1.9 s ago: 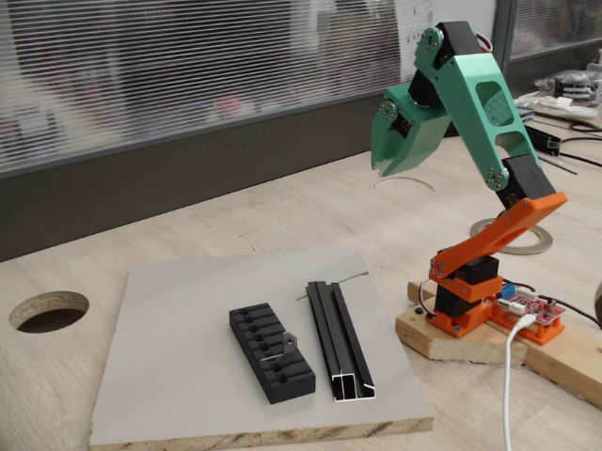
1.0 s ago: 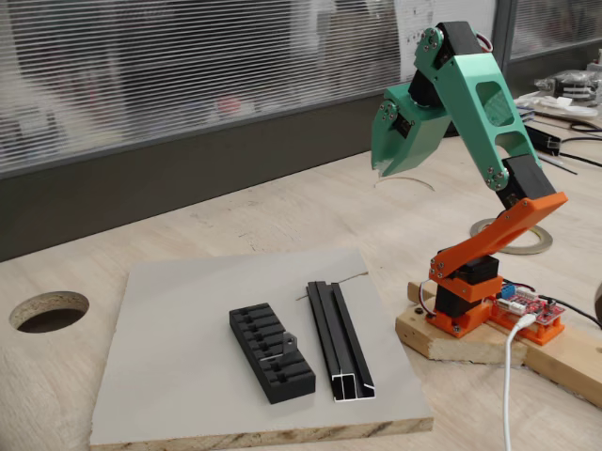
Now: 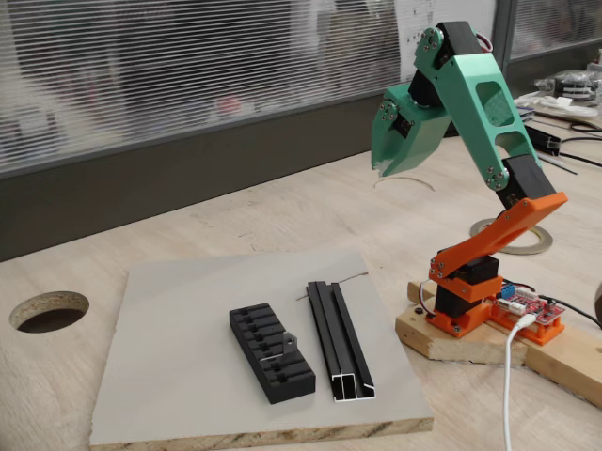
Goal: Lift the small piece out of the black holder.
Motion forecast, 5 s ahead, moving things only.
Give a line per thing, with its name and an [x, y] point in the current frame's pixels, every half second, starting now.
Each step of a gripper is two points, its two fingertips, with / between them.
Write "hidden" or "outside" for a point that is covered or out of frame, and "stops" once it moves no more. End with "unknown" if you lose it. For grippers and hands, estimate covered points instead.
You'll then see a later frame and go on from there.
gripper: [405, 183]/[409, 187] [405, 183]/[409, 187] [405, 183]/[409, 187] [405, 183]/[409, 187] [398, 186]/[402, 190] [364, 218]/[368, 222] [359, 254]/[359, 258] [360, 261]/[360, 265] [348, 270]/[349, 274] [328, 280]/[329, 284] [328, 287]/[332, 308]

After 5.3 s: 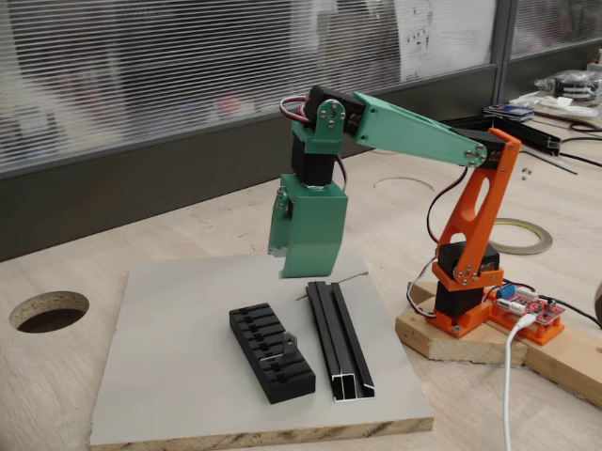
gripper: [320, 287]/[323, 310] [313, 309]/[316, 334] [300, 316]/[305, 340] [307, 329]/[318, 354] [320, 339]/[329, 365] [327, 350]/[336, 377] [327, 350]/[336, 378] [334, 359]/[344, 388] [319, 364]/[327, 393] [321, 365]/[329, 394] [327, 367]/[336, 396]

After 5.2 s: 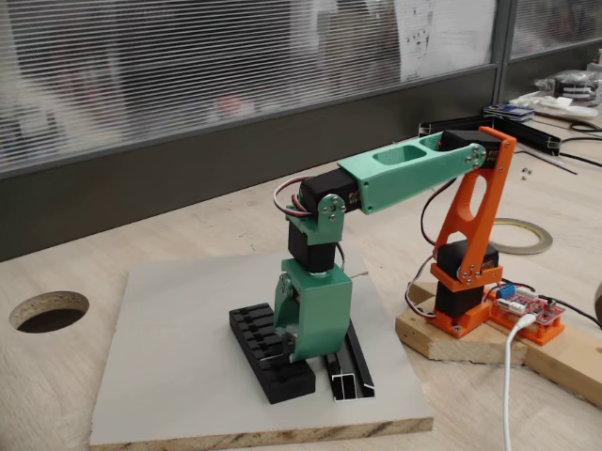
small metal bracket: [281, 350] [281, 351] [281, 352] [282, 354] [282, 354] [282, 354] [271, 331] [263, 288] [263, 243] [269, 210] [272, 196]
gripper: [327, 367]/[336, 396] [327, 368]/[332, 385] [327, 367]/[331, 383] [323, 361]/[326, 376] [323, 359]/[323, 361] [323, 359]/[324, 360] [312, 338]/[312, 340] [301, 305]/[301, 306] [298, 266]/[297, 267] [303, 233]/[302, 234] [308, 220]/[307, 221]

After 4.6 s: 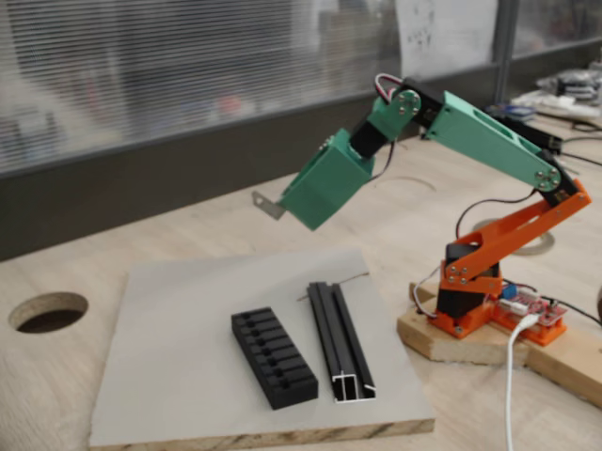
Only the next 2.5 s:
small metal bracket: [270, 204] [272, 194] [275, 183] [277, 173] stops
gripper: [304, 230]/[303, 231] [307, 212]/[305, 213] [312, 202]/[310, 202] stops

